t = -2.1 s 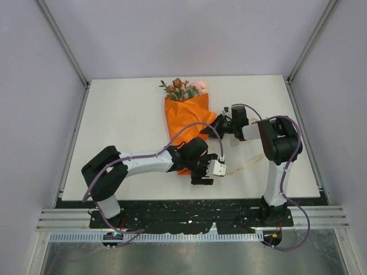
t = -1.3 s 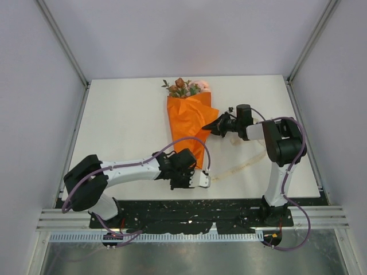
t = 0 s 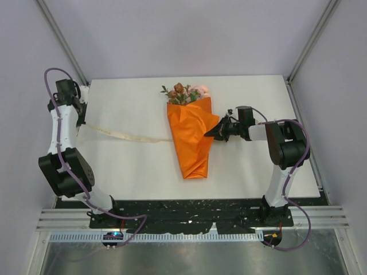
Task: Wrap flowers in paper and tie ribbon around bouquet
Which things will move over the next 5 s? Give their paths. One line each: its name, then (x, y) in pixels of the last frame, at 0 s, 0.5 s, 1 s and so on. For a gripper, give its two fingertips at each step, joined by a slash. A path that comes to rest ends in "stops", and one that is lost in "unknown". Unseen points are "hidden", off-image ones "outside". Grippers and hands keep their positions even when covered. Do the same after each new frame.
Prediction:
flower bouquet in orange wrapping: (191, 129) (185, 133) stops
cream ribbon: (148, 139) (131, 136) (154, 141) (173, 146) (187, 142) (192, 142) (192, 142) (192, 141) stops
robot's left gripper: (77, 125)/(77, 125) (74, 107)/(74, 107) (174, 119)/(174, 119) (185, 146)/(185, 146) stops
robot's right gripper: (205, 136)/(205, 136) (198, 141)/(198, 142) (194, 142)/(194, 142) (195, 144)/(195, 145) (228, 121)/(235, 124) (268, 140)/(283, 137) (267, 135)/(281, 131) (273, 133)/(274, 133) (274, 138)/(288, 135) (273, 136)/(283, 133) (274, 139)/(274, 139)

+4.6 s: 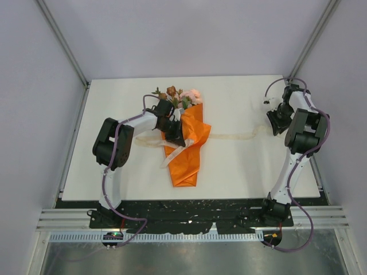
cream ribbon: (192, 141) (196, 141) (206, 133) (209, 130) (209, 136) (208, 142) stops
robot's left gripper: (185, 145)/(185, 145) (185, 145)/(185, 145) (185, 145)/(185, 145) (185, 145)/(185, 145) (185, 145)/(185, 145) (187, 141)/(187, 141) (193, 141)/(193, 141) (195, 140)/(195, 140) (196, 141)/(196, 141) (197, 140)/(197, 140) (193, 142)/(198, 138)
robot's right gripper: (275, 136)/(279, 134) (272, 133)/(272, 133) (267, 100)/(267, 100) (264, 86)/(264, 86) (221, 102)/(221, 102) (255, 112)/(266, 112) (206, 139)/(212, 134) (187, 155)/(188, 141) (182, 159)/(180, 146) (184, 159)/(181, 153) (187, 148)/(187, 148)

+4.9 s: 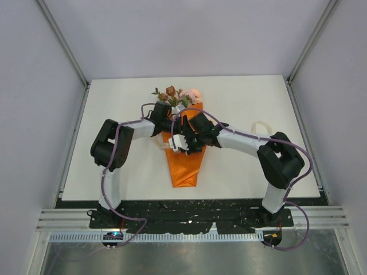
cream ribbon: (208, 143) (205, 144) (204, 144) (204, 144) (205, 143) (214, 144) (222, 146) (222, 149) (225, 148) (226, 148) (215, 148)
robot's left gripper: (194, 142)/(198, 138) (187, 138)/(191, 134) (188, 139)/(189, 139) (188, 141)/(188, 141) stops
robot's right gripper: (185, 151)/(185, 151) (214, 134)/(214, 133) (198, 140)/(200, 130) (194, 147)/(193, 138) (197, 141)/(197, 141) (225, 134)/(225, 134) (247, 152)/(248, 152) (256, 159)/(262, 156) (274, 144)/(286, 139) (267, 136)/(268, 136) (197, 121)/(197, 121)

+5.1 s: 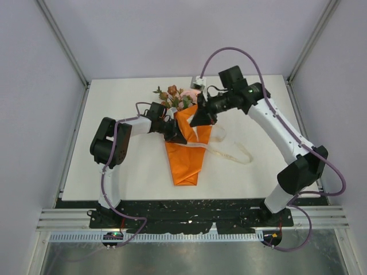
cream ribbon: (213, 148) (202, 150) stops
robot's left gripper: (187, 143)/(187, 143) (187, 142)/(187, 142) (187, 142)/(187, 142) (184, 141)/(187, 139) (165, 143)/(170, 150) (166, 168)/(167, 171) (165, 155)/(165, 155) (176, 155)/(176, 155) (173, 160)/(173, 160) stops
robot's right gripper: (191, 125)/(191, 124) (194, 128)/(198, 122) (203, 125)/(211, 125) (200, 128)/(200, 128) (200, 129)/(200, 129) (200, 130)/(200, 130) (200, 129)/(204, 130) (208, 120)/(217, 118) (179, 133)/(184, 128) (174, 143)/(179, 136) (174, 144)/(176, 140)

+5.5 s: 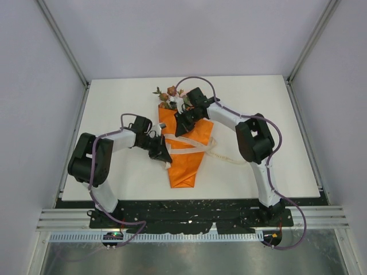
robot's left gripper: (172, 161)/(172, 161) (175, 154)/(175, 154) (173, 156)/(173, 156) (177, 148)/(177, 148) (176, 148)/(176, 148) (178, 142)/(178, 142) (178, 141)/(178, 141) (178, 141)/(178, 141) (179, 141)/(179, 141) (168, 137)/(174, 142) (163, 120)/(174, 127)
robot's right gripper: (176, 136)/(176, 136) (173, 137)/(173, 137) (174, 132)/(175, 132) (174, 138)/(174, 138) (174, 141)/(174, 141) (177, 144)/(178, 143) (185, 129)/(188, 129) (179, 128)/(182, 128) (177, 130)/(177, 130) (178, 119)/(178, 119) (175, 105)/(176, 105)

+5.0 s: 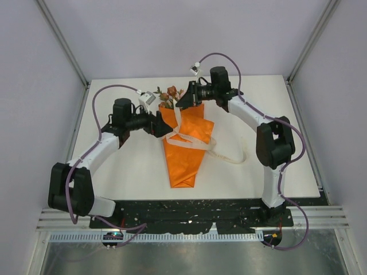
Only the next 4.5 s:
cream ribbon: (198, 144) (198, 145) (198, 146) (198, 146) (198, 147) (195, 145) (188, 141) (191, 143) (195, 146) (198, 149)
robot's left gripper: (162, 122)/(173, 129) (172, 116)/(180, 121) (177, 118)/(177, 118) (174, 114)/(174, 114) (176, 120)/(176, 120) (163, 121)/(163, 121) (111, 117)/(111, 117) (91, 120)/(91, 120) (85, 125)/(85, 125) (89, 127)/(89, 127)
robot's right gripper: (176, 106)/(176, 106) (170, 104)/(170, 104) (171, 104)/(176, 101) (227, 125)/(236, 111) (240, 168)/(241, 152) (243, 161)/(243, 160) (261, 158)/(261, 157) (280, 163)/(280, 163) (300, 173)/(301, 173) (305, 175)/(305, 174)

